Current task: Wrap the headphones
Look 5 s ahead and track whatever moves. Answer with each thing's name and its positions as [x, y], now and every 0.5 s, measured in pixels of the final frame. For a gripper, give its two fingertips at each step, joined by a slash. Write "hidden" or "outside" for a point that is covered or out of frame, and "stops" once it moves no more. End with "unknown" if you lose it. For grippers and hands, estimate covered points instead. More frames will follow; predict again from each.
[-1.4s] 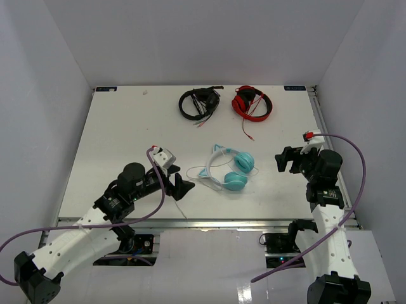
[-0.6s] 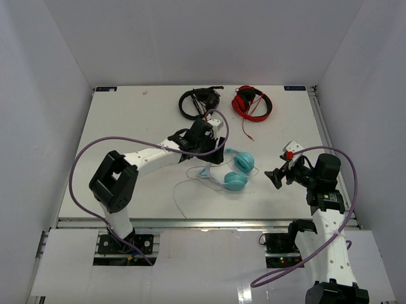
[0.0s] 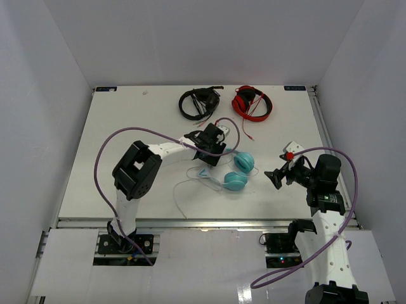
teal cat-ear headphones with white cable: [227, 168] [226, 149] [224, 130] [227, 113] [229, 109] [231, 107] [212, 94] [200, 108] [211, 152] [219, 169] [222, 165]
robot's left gripper: [207, 158]/[216, 163] [211, 158]/[212, 159] [191, 121]/[193, 122] [201, 102]/[203, 102] [201, 100]/[204, 100] [204, 100]/[206, 101] [192, 93]/[194, 93] [170, 97]/[172, 97] [189, 150]/[191, 151] [199, 150]/[200, 151] [206, 157]/[208, 158]
robot's right gripper: [265, 171]/[279, 156] [265, 171]/[280, 156] [260, 170]/[272, 154] [239, 167]/[243, 148] [222, 164]/[227, 146] [207, 158]/[210, 149] [213, 168]/[213, 167] [233, 167]/[233, 167] [245, 129]/[245, 128] [247, 139]/[247, 139] [234, 146]/[234, 146]

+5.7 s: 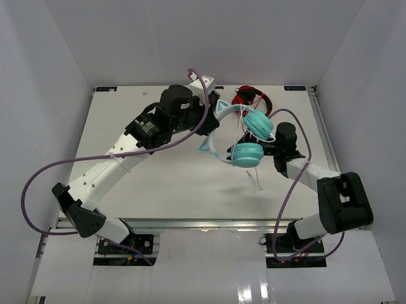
teal cat-ear headphones with white cable: [237, 135] [231, 109] [224, 96] [217, 93] [215, 94] [211, 99] [210, 104] stops
robot's left gripper: [217, 123]/[219, 124] [204, 102]/[206, 102] [194, 92]/[196, 92] [188, 88]/[190, 88] [187, 91]/[189, 91] [182, 93]/[184, 93] [184, 101]/[186, 102] stops
robot's right gripper: [226, 158]/[227, 150] [224, 160]/[224, 156] [222, 165]/[222, 161] [223, 171]/[224, 163] [224, 173]/[225, 162] [227, 171]/[229, 159] [226, 168]/[225, 157] [226, 162]/[226, 154] [223, 161]/[223, 161] [222, 158]/[228, 143] [218, 142]/[220, 140]

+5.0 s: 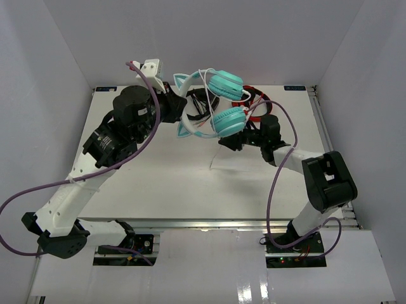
teal cat-ear headphones with white cable: [211, 104] [206, 94] [193, 106] [201, 148] [207, 157] [214, 142] [216, 139] [218, 137] [218, 133] [218, 140] [226, 165]
robot's left gripper: [183, 99]/[185, 99] [177, 94]/[179, 93] [166, 108]/[167, 107] [181, 142]/[183, 142] [188, 151]/[190, 152] [194, 141]/[196, 141] [195, 140]/[197, 140] [199, 141]/[200, 140] [199, 138]/[201, 138] [200, 144]/[201, 143] [208, 162]/[210, 162]
robot's right gripper: [218, 142]/[220, 138] [223, 156]/[223, 155] [230, 161]/[230, 161] [234, 136]/[234, 135] [228, 142]/[228, 142] [227, 148]/[227, 148] [222, 161]/[222, 161] [225, 166]/[225, 166] [228, 166]/[227, 166] [217, 149]/[217, 149] [232, 136]/[232, 136]

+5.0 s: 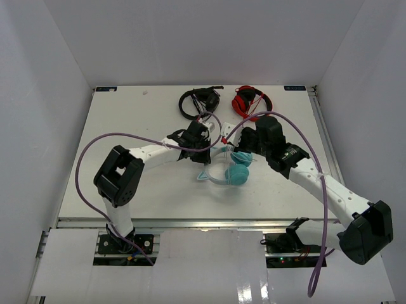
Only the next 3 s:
teal cat-ear headphones with white cable: [226, 165] [221, 168] [210, 163] [189, 160] [185, 158] stops
robot's left gripper: [208, 162]/[210, 162] [205, 162]/[206, 163] [192, 154]/[194, 154] [169, 154]/[170, 154] [165, 156]/[167, 156] [165, 155]/[169, 154] [156, 137]/[175, 139]
robot's right gripper: [232, 136]/[232, 136] [232, 139]/[232, 139] [221, 145]/[221, 145] [196, 145]/[196, 145] [192, 149]/[195, 147] [217, 139]/[226, 134] [247, 149]/[263, 138]

